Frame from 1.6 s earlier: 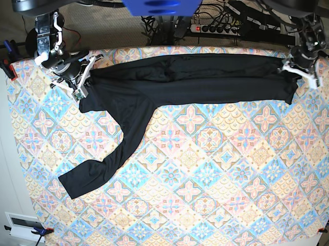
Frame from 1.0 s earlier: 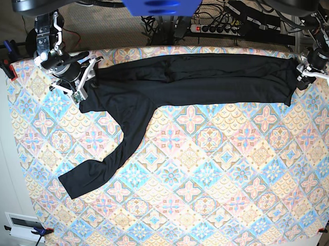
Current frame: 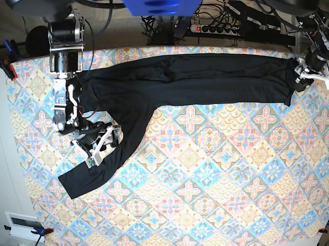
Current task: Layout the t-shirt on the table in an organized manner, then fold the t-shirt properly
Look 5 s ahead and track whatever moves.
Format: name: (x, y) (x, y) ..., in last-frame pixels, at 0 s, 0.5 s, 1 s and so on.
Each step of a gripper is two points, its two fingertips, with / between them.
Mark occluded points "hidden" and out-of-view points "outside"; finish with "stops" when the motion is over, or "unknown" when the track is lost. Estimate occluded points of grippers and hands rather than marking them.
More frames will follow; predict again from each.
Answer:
black long-sleeved t-shirt: (170, 93) (170, 93) (170, 93) (172, 92) (178, 89) (181, 86) (181, 86) (181, 86) (181, 86) (184, 85) (187, 84)
robot's left gripper: (302, 87)/(296, 92) (301, 87)/(296, 91) (301, 87)/(296, 91) (302, 87)/(296, 91) (302, 87)/(296, 92) (291, 88)/(285, 92) (274, 111)/(267, 113) (210, 137)/(202, 136) (177, 129)/(168, 127) (164, 127)/(163, 126) (215, 143)/(215, 143)
robot's right gripper: (114, 141)/(104, 144) (116, 152)/(107, 152) (126, 151)/(117, 151) (136, 158)/(135, 158) (164, 109)/(163, 109) (183, 79)/(182, 79) (173, 65)/(167, 71) (157, 78)/(148, 86) (150, 84)/(140, 91) stops

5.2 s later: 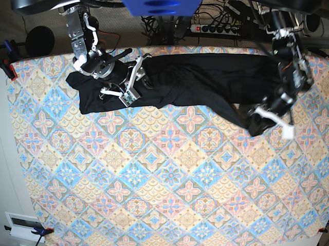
robot's left gripper: (252, 135)/(251, 135) (284, 110)/(283, 110) (284, 110)/(278, 114) (272, 108)/(266, 113) (258, 114)/(252, 119) (257, 121)/(257, 121) (284, 101)/(284, 102) (288, 88)/(286, 89) (302, 88)/(293, 94) (300, 84)/(289, 88) (279, 86)/(277, 86)

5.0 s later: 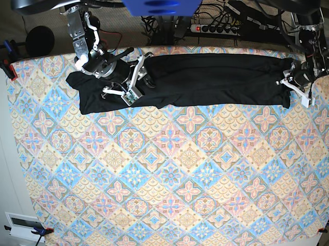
black long-sleeved t-shirt: (183, 81) (208, 85) (206, 85) (198, 84) (191, 84) (191, 84) (191, 84) (191, 84) (193, 84) (197, 84) (184, 86)
robot's left gripper: (279, 86)/(277, 86) (311, 98)/(310, 99) (294, 108)/(292, 108) (257, 102)/(256, 102) (227, 92)/(225, 92) (249, 106)/(240, 106) (273, 103)/(265, 104) (272, 102)/(265, 104) (272, 102)/(265, 104) (272, 102)/(265, 104) (277, 106)/(271, 108)
robot's right gripper: (151, 83)/(142, 90) (151, 84)/(142, 91) (150, 86)/(141, 93) (144, 90)/(135, 96) (145, 89)/(135, 95) (140, 91)/(130, 97) (121, 97)/(106, 101) (124, 84)/(111, 86) (138, 75)/(126, 78) (152, 85)/(142, 87) (124, 96)/(123, 96)

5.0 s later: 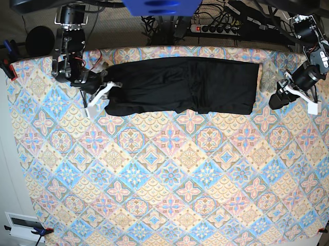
black long-sleeved t-shirt: (184, 86) (166, 92) (166, 93) (178, 93) (186, 93) stops
robot's left gripper: (277, 106)/(271, 108) (262, 95)/(261, 96) (221, 97)/(221, 97) (213, 101)/(213, 101) (213, 101)/(213, 101) (213, 101)/(213, 101) (216, 101)/(216, 101) (216, 101)/(215, 101) (218, 102)/(218, 102) (216, 93)/(216, 93) (212, 75)/(204, 71)
robot's right gripper: (124, 96)/(123, 96) (96, 115)/(95, 115) (123, 122)/(122, 123) (166, 106)/(165, 106) (200, 106)/(199, 107) (209, 102)/(205, 106) (178, 113)/(172, 117) (151, 107)/(145, 111) (199, 78)/(195, 84) (187, 94)/(182, 100) (176, 96)/(171, 102)

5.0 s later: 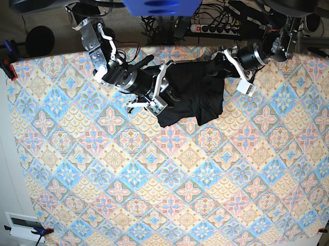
black long-sleeved t-shirt: (185, 92) (186, 92) (192, 91) (195, 91) (196, 90) (195, 90) (198, 92) (198, 92) stops
robot's left gripper: (212, 75)/(204, 71) (201, 66)/(192, 60) (226, 70)/(225, 70) (234, 71)/(232, 71) (247, 83)/(240, 83) (231, 110)/(223, 110) (236, 130)/(233, 130) (246, 116)/(243, 116) (237, 88)/(234, 88) (211, 69)/(208, 68) (212, 68)/(209, 67)
robot's right gripper: (176, 96)/(171, 102) (175, 95)/(170, 100) (176, 94)/(171, 99) (179, 90)/(174, 96) (176, 81)/(171, 86) (171, 83)/(166, 88) (171, 85)/(166, 89) (176, 91)/(170, 97) (180, 109)/(174, 114) (179, 111)/(175, 116) (166, 130)/(163, 133)

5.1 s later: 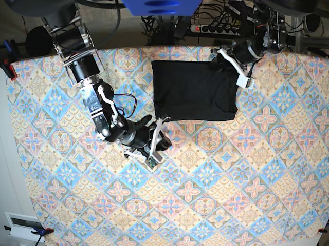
black long-sleeved t-shirt: (195, 91) (195, 92) (187, 98) (182, 106) (179, 111) (180, 111) (181, 111) (180, 113) (177, 116) stops
robot's left gripper: (214, 69)/(210, 69) (216, 71)/(215, 71) (210, 96)/(209, 96) (199, 128)/(198, 128) (208, 121)/(208, 121) (188, 99)/(188, 99) (223, 112)/(222, 112) (209, 128)/(208, 128) (200, 139)/(200, 139) (244, 121)/(243, 121) (266, 107)/(266, 107)
robot's right gripper: (167, 139)/(165, 141) (154, 126)/(152, 128) (146, 103)/(144, 105) (139, 91)/(137, 93) (127, 107)/(125, 109) (139, 114)/(137, 116) (142, 112)/(140, 114) (146, 110)/(145, 111) (150, 96)/(149, 97) (195, 103)/(194, 104) (209, 100)/(208, 101)

